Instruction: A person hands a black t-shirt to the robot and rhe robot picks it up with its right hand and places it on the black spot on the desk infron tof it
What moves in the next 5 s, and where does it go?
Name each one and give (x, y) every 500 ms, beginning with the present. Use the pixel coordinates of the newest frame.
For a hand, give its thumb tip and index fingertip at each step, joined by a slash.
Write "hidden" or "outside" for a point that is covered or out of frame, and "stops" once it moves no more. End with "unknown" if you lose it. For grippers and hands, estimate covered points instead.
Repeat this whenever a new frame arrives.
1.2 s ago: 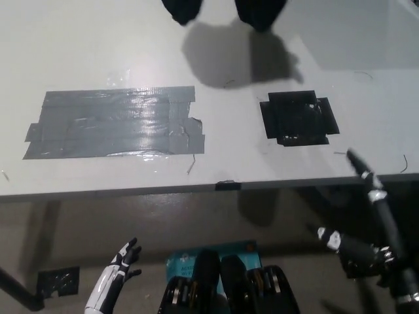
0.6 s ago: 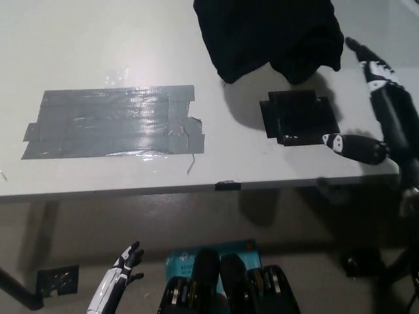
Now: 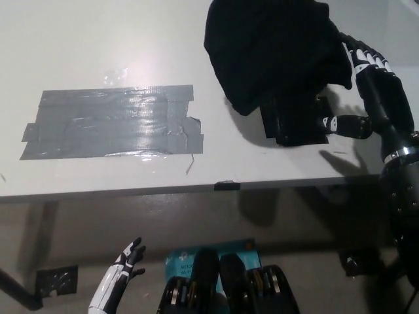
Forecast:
black t-shirt: (275, 47) (276, 56) (274, 56) (273, 54) (292, 42) (312, 29) (320, 55) (287, 99) (262, 113) stops
left robot hand: (145, 270)/(140, 238) (147, 268)/(141, 235) (147, 260)/(142, 228) (146, 255)/(141, 222) (145, 255)/(141, 222) (142, 255)/(139, 222) (145, 256)/(141, 220) (147, 255)/(143, 218) (147, 257)/(142, 217) (147, 261)/(142, 218) (147, 262)/(142, 217)
right robot hand: (318, 123)/(340, 34) (311, 113)/(336, 24) (305, 89)/(339, 0) (306, 67)/(336, 0) (333, 38)/(344, 8) (360, 16)/(373, 0) outside (294, 87)/(297, 18) (259, 112)/(246, 56) (285, 121)/(271, 72) (330, 120)/(309, 58)

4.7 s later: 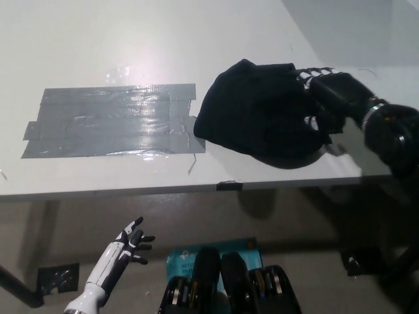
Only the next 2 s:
left robot hand: (147, 262)/(142, 218) (147, 262)/(142, 217) (145, 257)/(142, 218) (145, 253)/(145, 224) (145, 251)/(147, 227)
right robot hand: (299, 122)/(283, 75) (352, 118)/(326, 48) (335, 207)/(334, 113) (302, 247)/(318, 175) (282, 271)/(309, 212)

